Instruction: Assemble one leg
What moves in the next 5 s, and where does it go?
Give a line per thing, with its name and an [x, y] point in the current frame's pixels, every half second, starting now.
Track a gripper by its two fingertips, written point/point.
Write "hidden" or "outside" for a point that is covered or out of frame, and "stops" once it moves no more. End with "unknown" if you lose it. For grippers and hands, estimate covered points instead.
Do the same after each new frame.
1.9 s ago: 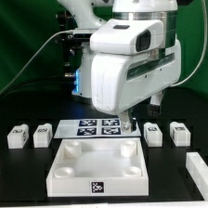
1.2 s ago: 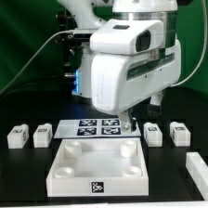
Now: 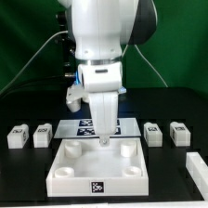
white square tabletop: [99, 167] [99, 167] [101, 168] [101, 168] [108, 170] [140, 177] [149, 180] [150, 180] stops
gripper: [104, 143]/[101, 129] [100, 156]/[99, 142] [99, 150]/[99, 147] [99, 149]/[99, 148] [100, 150]/[100, 149] [128, 159]/[128, 158] [141, 163]/[141, 162] [142, 168]/[140, 157] [143, 172]/[139, 154] [143, 172]/[139, 154] [145, 158]/[144, 141]

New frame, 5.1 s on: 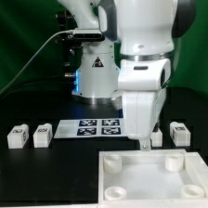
white table leg with tags: [180, 134] [180, 134] [180, 134] [180, 134] [180, 134] [180, 134] [180, 134] [182, 134] [185, 133] [184, 132] [180, 121]
gripper: [146, 151]/[150, 135] [170, 138]/[192, 127] [172, 134]/[204, 129] [174, 130]/[205, 127] [174, 127]/[204, 125] [172, 128]/[202, 126] [172, 132]/[201, 130] [177, 133]/[196, 132] [180, 133]/[193, 132] [180, 133]/[193, 132] [176, 125]/[190, 122]

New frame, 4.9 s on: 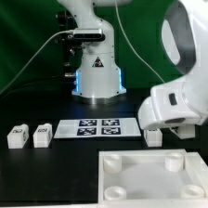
white table leg with tags: [182, 127] [176, 104] [176, 108] [183, 120] [190, 133] [194, 152] [195, 164] [194, 166] [193, 167] [192, 168] [191, 169]
gripper: [177, 127]/[190, 125] [167, 99]/[182, 96] [163, 103]/[180, 101] [167, 109]/[186, 106] [169, 113]/[189, 110] [183, 145]/[203, 141] [182, 156]/[201, 152] [181, 160]/[200, 157] [181, 162]/[200, 158] [175, 163]/[206, 157] [168, 164]/outside

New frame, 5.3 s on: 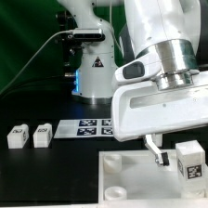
gripper: [168, 164]/outside [169, 157]/outside [170, 155]/outside [173, 163]/outside [182, 164]/outside [182, 165]/[203, 160] [176, 161]/[196, 163] [179, 157]/[192, 164] [195, 153]/[203, 164] [187, 150]/outside [178, 154]/outside

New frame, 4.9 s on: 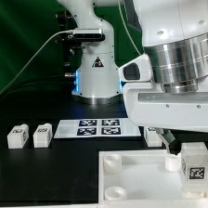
white table leg with tags: [195, 170] [195, 169] [195, 169] [193, 169] [191, 169] [191, 169] [191, 169] [194, 169] stops
gripper: [179, 153]/outside [175, 166]/outside [185, 165]/[206, 166] [188, 162]/[201, 169] [196, 161]/[206, 169] [177, 159]/outside [169, 165]/outside [181, 164]/[206, 163] [180, 163]/[200, 166] [184, 158]/[190, 166] [185, 157]/[200, 169]

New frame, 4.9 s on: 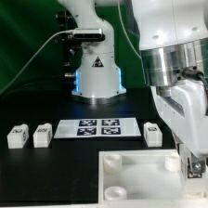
gripper: [186, 156]/[196, 168] [176, 158]/outside [172, 165]/outside [184, 164]/[205, 164] [186, 162]/[199, 168] [191, 160]/[198, 170] [178, 163]/outside [170, 166]/outside [178, 169]/outside [183, 166]/[202, 171] [188, 164]/[191, 174]

